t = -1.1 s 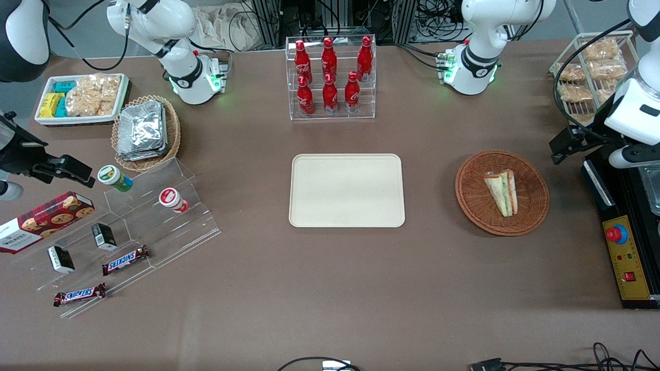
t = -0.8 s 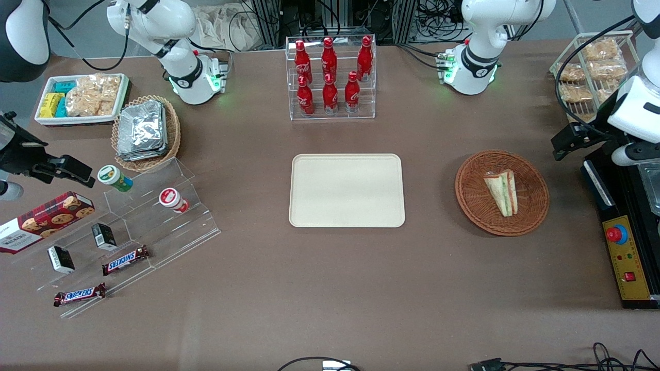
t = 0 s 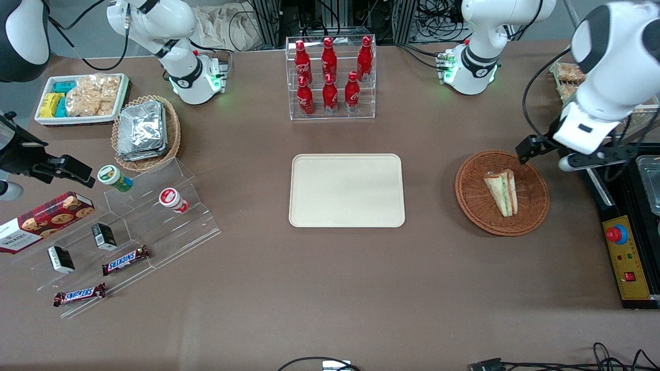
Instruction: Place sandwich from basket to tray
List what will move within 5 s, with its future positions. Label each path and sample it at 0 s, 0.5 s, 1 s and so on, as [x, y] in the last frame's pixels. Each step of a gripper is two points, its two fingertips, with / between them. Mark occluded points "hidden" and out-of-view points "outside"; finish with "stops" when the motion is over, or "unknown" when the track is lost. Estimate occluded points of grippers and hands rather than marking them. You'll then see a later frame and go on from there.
wrapped triangular sandwich: [502, 192] [502, 192] [502, 192] [502, 192] [526, 178] [551, 164] [527, 160] [463, 164] [406, 171] [392, 189] [379, 186]
gripper: [523, 161]/[560, 154] [508, 177]/[539, 170] [500, 179]/[527, 173] [495, 190]/[521, 184] [501, 191]/[513, 188] [526, 178]/[534, 176] [581, 133]/[591, 132] [479, 137]/[489, 138] [405, 155]/[413, 156] [389, 181]/[396, 181] [378, 185]/[384, 186]

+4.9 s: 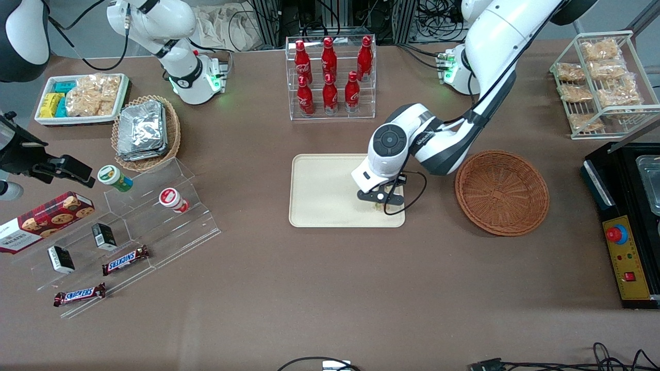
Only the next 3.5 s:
gripper: [379, 184]/[385, 185] [379, 186]/[385, 187] [373, 183]/[386, 183] [368, 184]/[396, 184] [387, 174]/[423, 170] [475, 174]/[517, 169] [541, 164]/[585, 158] [547, 160]/[586, 154]

